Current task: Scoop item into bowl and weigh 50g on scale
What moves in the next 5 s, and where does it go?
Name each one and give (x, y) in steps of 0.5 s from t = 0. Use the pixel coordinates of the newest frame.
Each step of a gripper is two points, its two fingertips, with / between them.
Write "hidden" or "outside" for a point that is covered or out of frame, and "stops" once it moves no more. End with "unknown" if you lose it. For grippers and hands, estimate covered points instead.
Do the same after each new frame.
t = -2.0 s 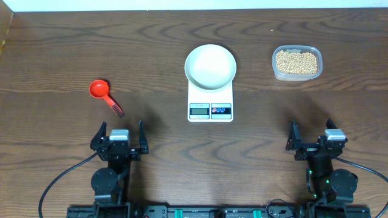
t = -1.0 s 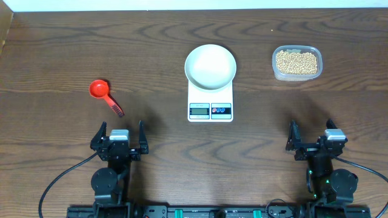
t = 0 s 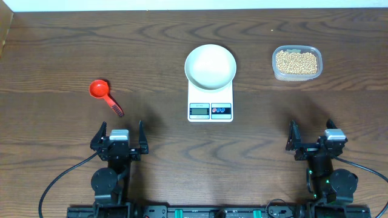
robot's left gripper: (107, 122)/(140, 123) (107, 122)/(140, 123) (107, 122)/(140, 123) (104, 119)/(138, 119) (102, 119)/(137, 118) (90, 100)/(127, 97) (82, 63)/(114, 57) (79, 79)/(104, 67) (84, 92)/(101, 83) (91, 97)/(103, 91) (92, 92)/(98, 89)

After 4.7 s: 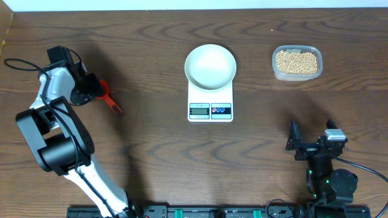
red measuring scoop: (104, 96) (104, 96) (103, 95) (105, 89) (115, 82) (129, 77) (145, 76) (157, 77) (164, 76) (166, 71) (171, 64)
robot's left gripper: (92, 96)/(101, 91) (93, 92)/(98, 90) (97, 94)/(98, 93) (85, 79)/(86, 79) (102, 74)/(103, 73) (119, 72)/(120, 72) (134, 71)/(135, 71) (149, 72)/(150, 72) (155, 73)/(156, 72) (155, 73)/(156, 72) (166, 63)/(166, 62)
robot's right gripper: (293, 122)/(326, 121) (293, 122)/(326, 121) (293, 122)/(326, 121) (293, 122)/(326, 121) (293, 122)/(326, 121) (293, 122)/(326, 121) (293, 122)/(326, 121) (293, 122)/(326, 121) (293, 122)/(326, 121) (293, 121)/(327, 121) (285, 121)/(317, 116)

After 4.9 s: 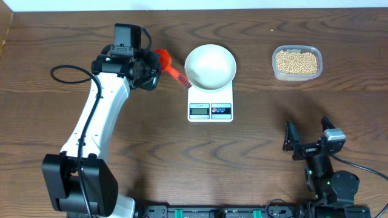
red measuring scoop: (169, 66) (183, 54) (198, 43) (196, 50) (194, 67) (192, 69) (192, 70) (193, 70) (197, 67) (226, 61) (271, 54)
robot's left gripper: (160, 69)/(161, 68) (184, 58)/(184, 57) (190, 48)/(190, 47) (189, 59)/(189, 58) (185, 76)/(185, 75) (182, 78)/(182, 77) (182, 79)/(182, 78) (182, 79)/(182, 78) (182, 84)/(182, 73) (183, 64)/(188, 54) (185, 67)/(193, 63)
robot's right gripper: (288, 121)/(321, 117) (282, 98)/(313, 88) (256, 59)/(272, 39) (222, 58)/(231, 47) (205, 65)/(210, 64) (195, 72)/(199, 72) (195, 72)/(198, 73) (195, 73)/(196, 73) (196, 73)/(196, 73) (222, 57)/(222, 57) (276, 53)/(276, 53)

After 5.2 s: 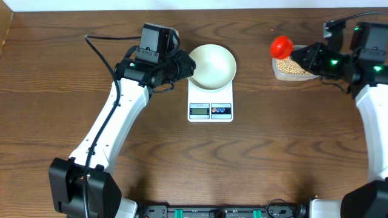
red measuring scoop: (289, 51) (306, 60) (311, 62) (312, 64) (313, 65) (313, 66) stops
robot's left gripper: (185, 67)/(194, 64) (205, 84)/(207, 84) (217, 106)/(218, 106) (217, 105)/(218, 105) (217, 106)/(218, 106) (216, 104)/(217, 105) (216, 106)/(217, 106) (214, 109)/(215, 109) (215, 107)/(216, 107) (217, 108)/(217, 108) (218, 109)/(219, 110)
robot's right gripper: (293, 55)/(293, 55) (309, 63)/(309, 63) (311, 66)/(311, 66) (312, 66)/(312, 66) (313, 67)/(313, 67) (313, 67)/(313, 67) (313, 69)/(313, 69) stops

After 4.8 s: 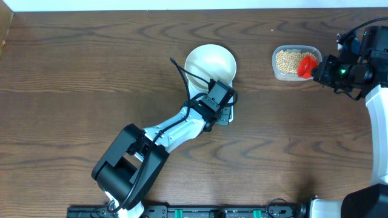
red measuring scoop: (313, 68) (313, 68) (315, 67) (320, 55) (320, 54) (319, 59) (318, 63) (317, 64) (317, 65) (316, 67) (315, 69)
robot's left gripper: (219, 111)/(220, 111) (217, 104)/(218, 104) (215, 107)/(215, 107) (202, 84)/(203, 84) (186, 100)/(187, 101) (189, 115)/(190, 115) (194, 120)/(195, 120) (184, 116)/(208, 124) (184, 115)/(208, 124) stops
robot's right gripper: (313, 71)/(313, 71) (313, 71)/(313, 71) (316, 68)/(316, 68) (320, 56)/(320, 56) (320, 56)/(320, 56) (319, 60)/(319, 60) (318, 65)/(318, 65) (317, 67)/(317, 67) (317, 67)/(317, 67) (316, 69)/(316, 69) (316, 71)/(316, 71)

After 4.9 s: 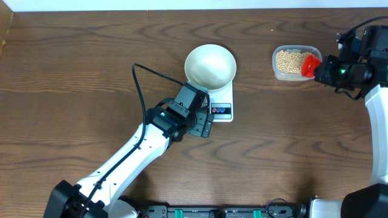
red measuring scoop: (315, 68) (315, 69) (317, 70) (323, 67) (327, 66) (329, 57) (322, 55) (315, 57) (312, 59) (308, 60) (304, 61)
robot's right gripper: (316, 71)/(316, 71) (315, 72)/(315, 72) (317, 72)/(317, 72) (324, 69)/(324, 69) (327, 69)/(327, 69) (331, 58)/(331, 58) (320, 58)/(320, 58) (314, 61)/(314, 61) (305, 63)/(305, 63) (299, 65)/(299, 65) (299, 66)/(299, 66)

